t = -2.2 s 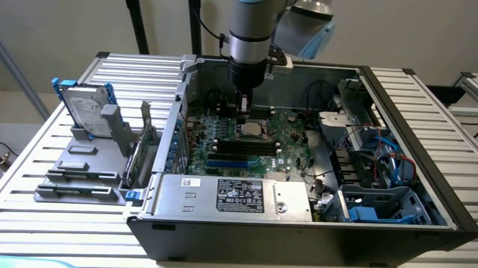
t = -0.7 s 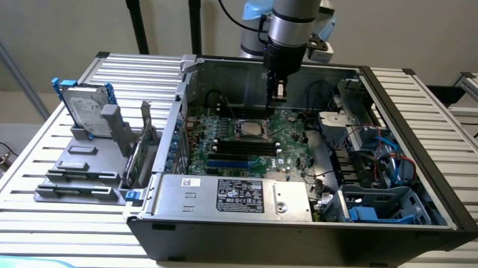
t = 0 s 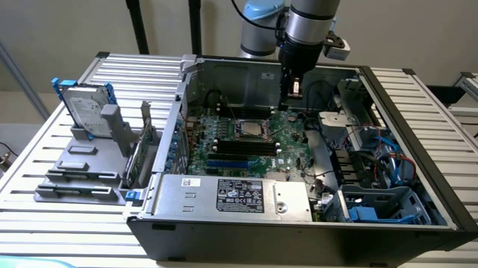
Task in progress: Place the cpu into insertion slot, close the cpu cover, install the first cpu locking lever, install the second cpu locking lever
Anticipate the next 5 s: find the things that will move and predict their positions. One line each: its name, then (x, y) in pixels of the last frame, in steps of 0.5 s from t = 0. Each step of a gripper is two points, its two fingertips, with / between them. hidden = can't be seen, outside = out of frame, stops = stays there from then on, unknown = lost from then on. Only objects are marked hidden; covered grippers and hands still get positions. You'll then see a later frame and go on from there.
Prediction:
metal cpu cover: (278, 127) (278, 127) (278, 127) (278, 127) (278, 127) (278, 127) (278, 126) (277, 125) (274, 124) (271, 123) (269, 122)
gripper: (282, 111)/(282, 111) (288, 111)/(288, 110) (292, 111)/(292, 111) (294, 113)/(294, 113) (294, 116)/(294, 116) (294, 119)/(294, 118) (293, 120)/(293, 120) (289, 120)/(289, 120) (287, 119)/(287, 119) (285, 119)/(285, 119) (280, 119)/(280, 119)

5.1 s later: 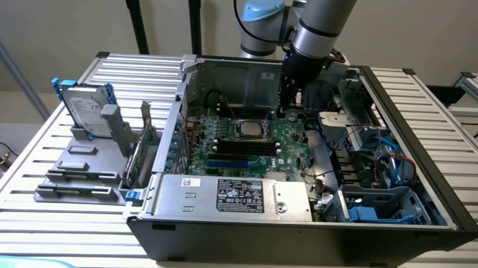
metal cpu cover: (268, 121) (261, 123) (254, 125) (252, 129) stops
gripper: (279, 119)/(279, 119) (272, 118)/(272, 118) (265, 118)/(265, 118) (263, 118)/(263, 117) (259, 117)/(259, 117) (252, 116)/(252, 116) (249, 117)/(249, 117) (245, 119)/(245, 119) (242, 121)/(242, 121) (240, 123)/(240, 123) (239, 125)/(239, 125)

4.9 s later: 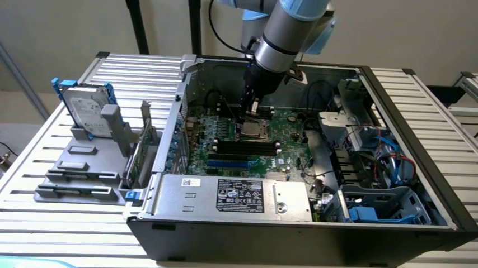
gripper: (239, 124)/(239, 124) (238, 126)/(238, 126) (237, 128)/(237, 128) (237, 129)/(237, 129) (236, 125)/(236, 125) (232, 123)/(232, 123) (231, 122)/(231, 122) (231, 122)/(231, 122) (231, 122)/(231, 122) (229, 122)/(229, 122) (226, 119)/(226, 118)

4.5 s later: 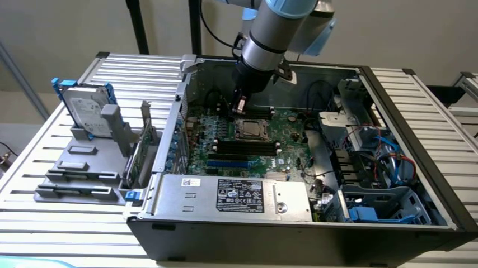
gripper: (229, 122)/(229, 122) (226, 119)/(226, 118) (225, 116)/(225, 116) (224, 115)/(224, 115) (224, 115)/(224, 115) (221, 114)/(221, 114) (218, 114)/(219, 113) (218, 112)/(219, 112) (219, 111)/(219, 111) stops

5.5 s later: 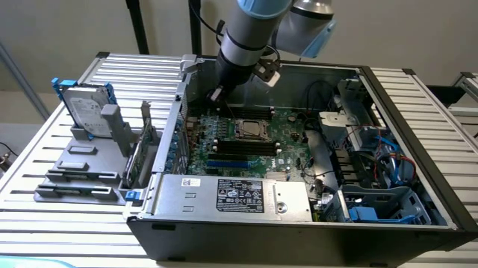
cpu locking lever: (232, 112) (232, 112) (232, 112) (232, 112) (232, 112) (232, 112) (234, 111) (237, 111) (242, 111) stops
gripper: (219, 107)/(220, 107) (219, 106)/(219, 106) (218, 105)/(218, 105) (219, 103)/(219, 103) (220, 102)/(220, 102) (222, 102)/(222, 101) (225, 102)/(225, 102) (231, 102)/(231, 102) (237, 103)/(237, 102) (240, 104)/(240, 104) (240, 106)/(240, 106)

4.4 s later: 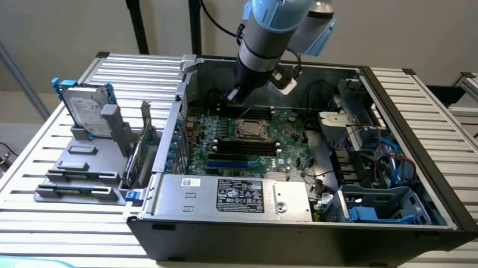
gripper: (240, 104)/(240, 104) (240, 106)/(240, 106) (240, 108)/(240, 108) (240, 111)/(240, 111) (240, 113)/(240, 113) stops

